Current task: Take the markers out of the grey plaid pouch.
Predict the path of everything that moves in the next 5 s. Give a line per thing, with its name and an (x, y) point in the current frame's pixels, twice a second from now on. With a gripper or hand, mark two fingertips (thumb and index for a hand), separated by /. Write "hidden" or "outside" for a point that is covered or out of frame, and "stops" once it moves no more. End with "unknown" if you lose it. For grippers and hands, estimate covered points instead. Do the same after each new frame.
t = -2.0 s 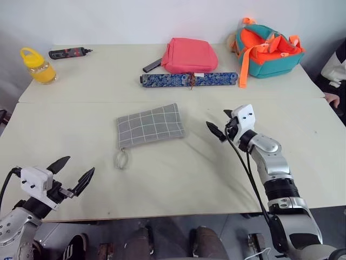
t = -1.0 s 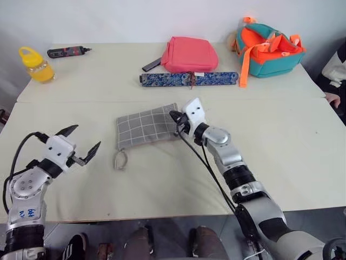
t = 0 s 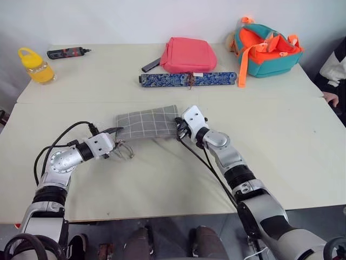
grey plaid pouch: (148, 123) (150, 121) (159, 126) (159, 123) (159, 122) (158, 125) (157, 125) (155, 123) (165, 124) (165, 125) (162, 128)
left gripper: (123, 128)/(121, 140) (125, 128)/(122, 133) (134, 131)/(131, 134) (132, 132)/(130, 136) (127, 123)/(133, 136) (130, 121)/(134, 140) (134, 130)/(133, 135) (133, 126)/(132, 132) (148, 131)/(146, 137) (149, 133)/(146, 138) (141, 134)/(139, 139)
right gripper: (175, 125)/(175, 118) (171, 118)/(174, 114) (168, 142)/(168, 128) (170, 130)/(168, 124) (175, 125)/(173, 120) (175, 127)/(173, 123) (175, 128)/(175, 120) (175, 135)/(183, 112) (158, 160)/(165, 144) (162, 147)/(165, 144) (187, 135)/(188, 132)
human hand: (325, 102)/(335, 107) (327, 103)/(336, 107) (324, 101)/(334, 105) (325, 101)/(334, 106) (325, 101)/(334, 106) (327, 102)/(336, 107) (326, 101)/(335, 106) (328, 103)/(337, 108) (332, 105)/(340, 110) (331, 105)/(339, 109) (330, 103)/(338, 109)

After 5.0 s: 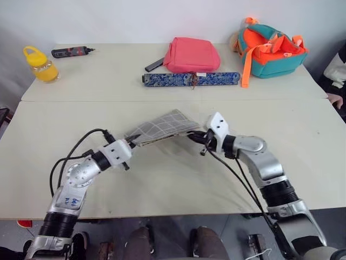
grey plaid pouch: (162, 128) (159, 130) (160, 130) (163, 130) (165, 132) (169, 136) (174, 133) (183, 135) (185, 140) (183, 141) (174, 131)
left gripper: (141, 134)/(139, 139) (129, 138)/(130, 142) (130, 138)/(132, 143) (134, 139)/(136, 144) (140, 142)/(141, 146) (145, 140)/(145, 145) (145, 141)/(146, 146) (154, 142)/(156, 148) (169, 156)/(169, 158) (162, 153)/(163, 157) (152, 140)/(153, 144)
right gripper: (187, 135)/(188, 132) (197, 141)/(203, 131) (198, 129)/(200, 121) (168, 134)/(168, 130) (165, 137)/(164, 132) (160, 140)/(161, 134) (162, 140)/(161, 136) (167, 141)/(165, 138) (176, 149)/(174, 144) (172, 148)/(170, 144) (170, 135)/(169, 131)

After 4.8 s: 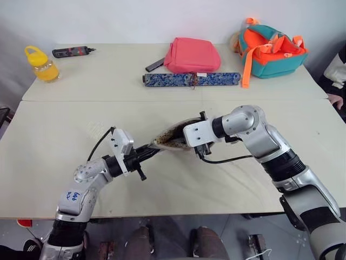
grey plaid pouch: (181, 136) (163, 123) (159, 123) (156, 122) (159, 124) (170, 128) (179, 134) (183, 140) (184, 143) (183, 144) (177, 137)
green highlighter: hidden (172, 121) (193, 121) (213, 120) (222, 120) hidden hidden (224, 121) stops
left gripper: (158, 145)/(161, 149) (143, 134)/(143, 136) (138, 135)/(139, 137) (134, 136)/(135, 138) (138, 138)/(139, 140) (151, 142)/(152, 144) (163, 148)/(164, 150) (164, 152)/(165, 153) (165, 154)/(165, 155) (164, 154)/(165, 156) (158, 149)/(159, 150)
right gripper: (170, 142)/(169, 139) (170, 124)/(169, 120) (190, 125)/(192, 118) (209, 125)/(214, 116) (206, 120)/(211, 109) (187, 126)/(188, 119) (178, 135)/(176, 129) (176, 144)/(173, 138) (174, 149)/(171, 143) (172, 149)/(170, 145) (172, 139)/(171, 135)

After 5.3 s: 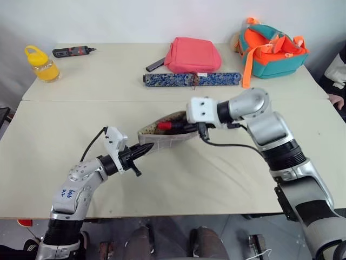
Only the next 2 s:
grey plaid pouch: (170, 131) (136, 108) (104, 114) (102, 125) (106, 128)
black marker with red cap: (177, 126) (162, 85) (199, 121) (212, 135) (212, 134)
left gripper: (153, 142)/(154, 144) (115, 121)/(116, 124) (83, 126)/(86, 129) (81, 136)/(92, 145) (82, 139)/(102, 153)
right gripper: (173, 129)/(172, 124) (161, 92)/(160, 81) (197, 125)/(200, 117) (198, 141)/(203, 125) (187, 142)/(195, 120)

